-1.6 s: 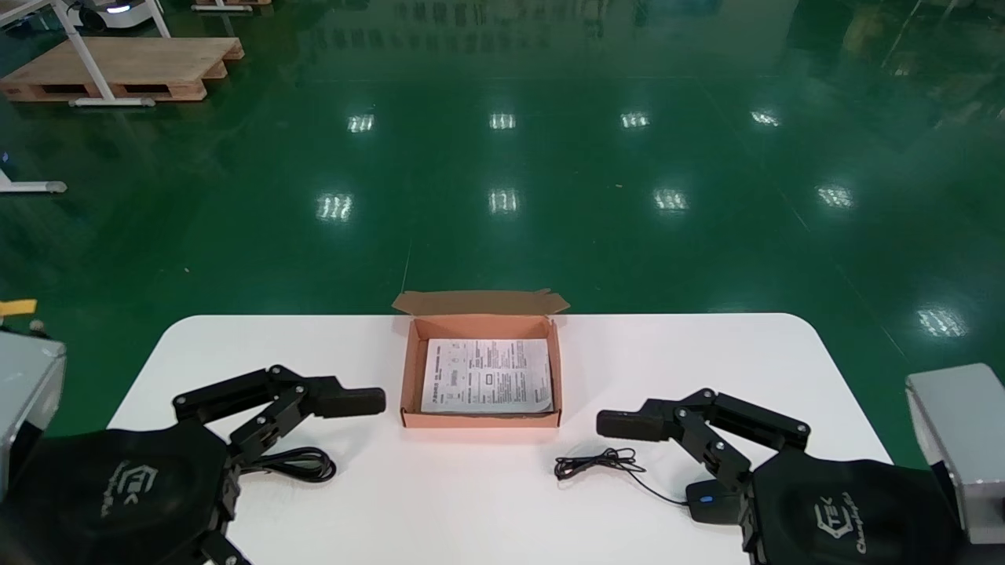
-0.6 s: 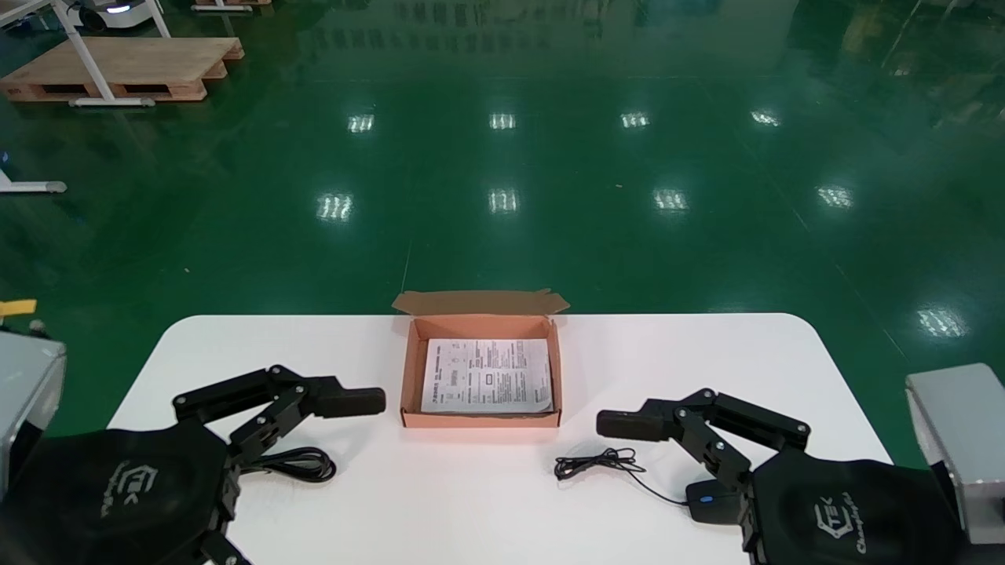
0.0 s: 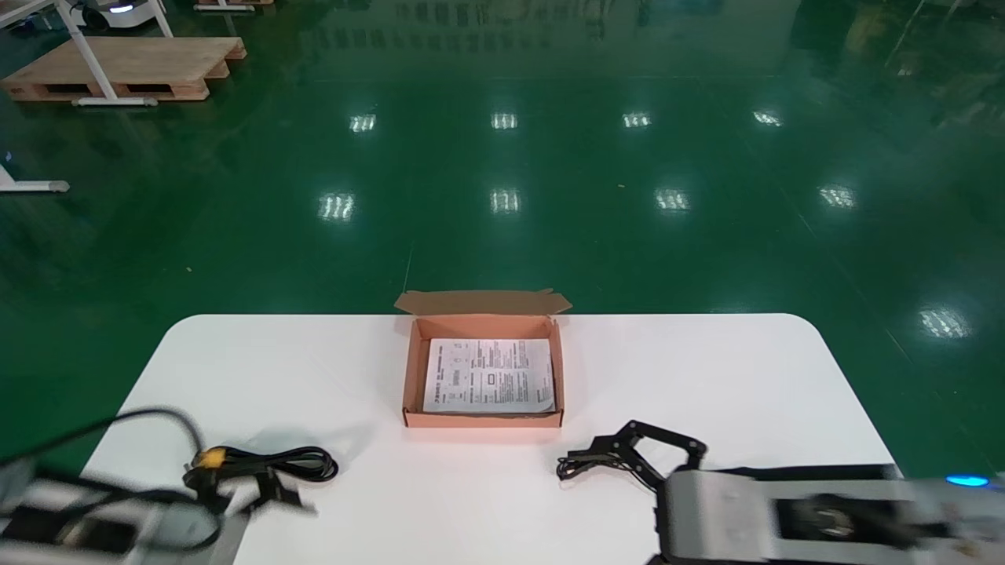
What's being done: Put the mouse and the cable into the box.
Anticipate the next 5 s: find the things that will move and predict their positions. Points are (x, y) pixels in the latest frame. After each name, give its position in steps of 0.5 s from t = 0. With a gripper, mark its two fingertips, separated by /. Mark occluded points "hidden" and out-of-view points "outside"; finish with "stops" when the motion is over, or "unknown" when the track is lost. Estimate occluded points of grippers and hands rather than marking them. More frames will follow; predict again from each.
black coiled power cable: (270, 463) (270, 463) (270, 463) (270, 463) (270, 463) (270, 463) (270, 463) (270, 463) (271, 462) (273, 458) (286, 445)
black wired mouse: hidden hidden (727, 501) hidden hidden (727, 501) (727, 501) (727, 501) (727, 501) (727, 501) (725, 470)
robot's left gripper: outside/(309, 506) (235, 547)/(268, 469) (267, 492)/(283, 429) (259, 490)/(269, 430) (261, 497)/(271, 437) (261, 496)/(272, 436) (261, 496)/(272, 437) (262, 494)/(272, 438) (266, 487)/(273, 445) (271, 474)/(274, 457) (271, 469)/(272, 461)
robot's right gripper: outside/(579, 478) (570, 553)/(573, 467) (565, 524)/(567, 442) (569, 517)/(572, 436) (576, 525)/(576, 449) (593, 496)/(592, 435) (594, 487)/(594, 429) (593, 485)/(593, 430) (591, 476)/(590, 439) (589, 465)/(589, 451) (589, 458)/(589, 454)

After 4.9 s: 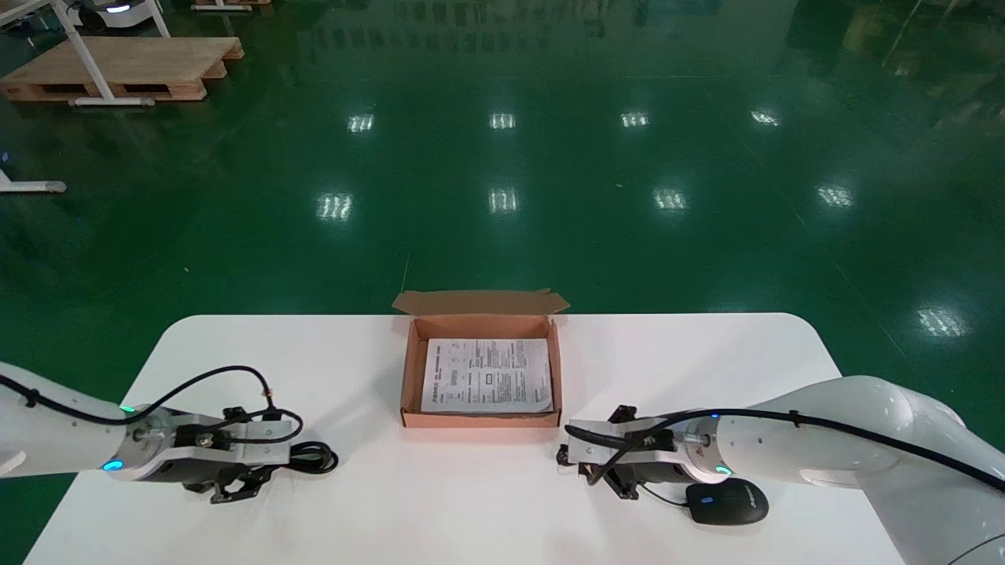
black coiled power cable: (273, 458) (337, 394) (400, 330) (445, 341) (459, 344) (466, 345) (463, 352) (464, 367) (470, 378) (475, 394) (480, 400)
black wired mouse: (727, 501) (716, 348) (705, 195) (668, 255) (699, 254) (747, 239) (710, 254) (687, 251) (720, 266) (667, 290) (511, 323)
robot's left gripper: (272, 470)/(273, 462) (268, 425)/(269, 417) (393, 354)/(393, 346) (454, 358)/(454, 350) (473, 333)/(474, 327) (474, 343)/(476, 337) (467, 344)/(469, 336) (464, 348)/(470, 329) (434, 351)/(437, 311) (315, 309)/(301, 260) (280, 302)/(264, 252)
robot's right gripper: (588, 460)/(588, 455) (627, 396)/(627, 392) (708, 199)/(710, 195) (717, 146)/(719, 142) (715, 149)/(718, 144) (715, 149)/(718, 144) (715, 149)/(718, 145) (715, 149)/(718, 145) (715, 149)/(718, 145) (674, 180)/(676, 176) (511, 234)/(512, 229)

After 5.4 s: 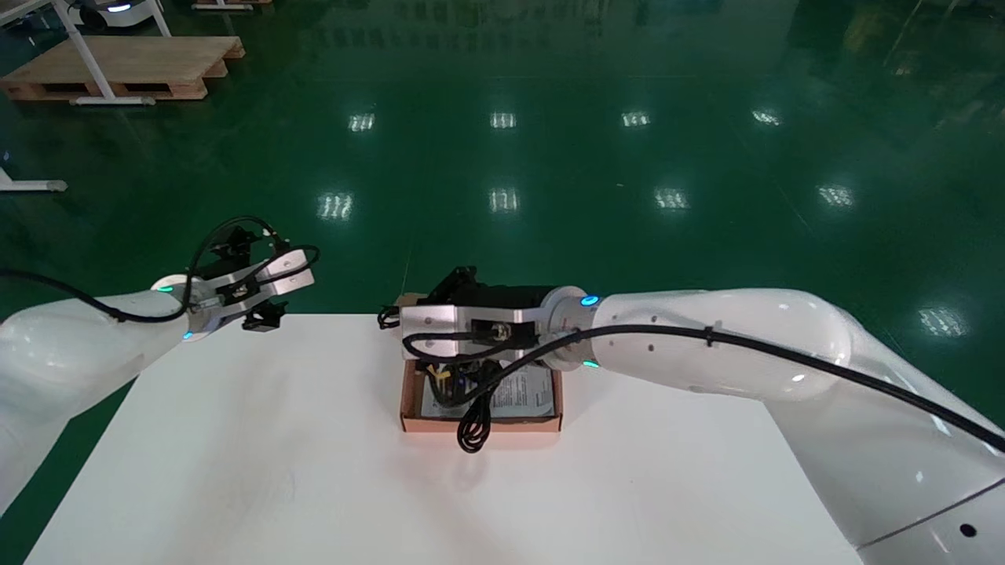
robot's left gripper: (280, 302)/(264, 252) (279, 302)/(263, 252) (279, 302)/(263, 252) (279, 302)/(263, 252) (309, 318)/(287, 270) (367, 333)/(335, 289) (399, 337)/(364, 288) (399, 401)/(375, 322) outside/(363, 444) outside/(364, 437) unknown
robot's right gripper: (440, 304)/(440, 300) (469, 354)/(469, 350) (476, 361)/(475, 352) (483, 398)/(484, 368) (491, 447)/(506, 389) (511, 477)/(535, 400) (560, 527)/(579, 418) outside/(614, 445) stops

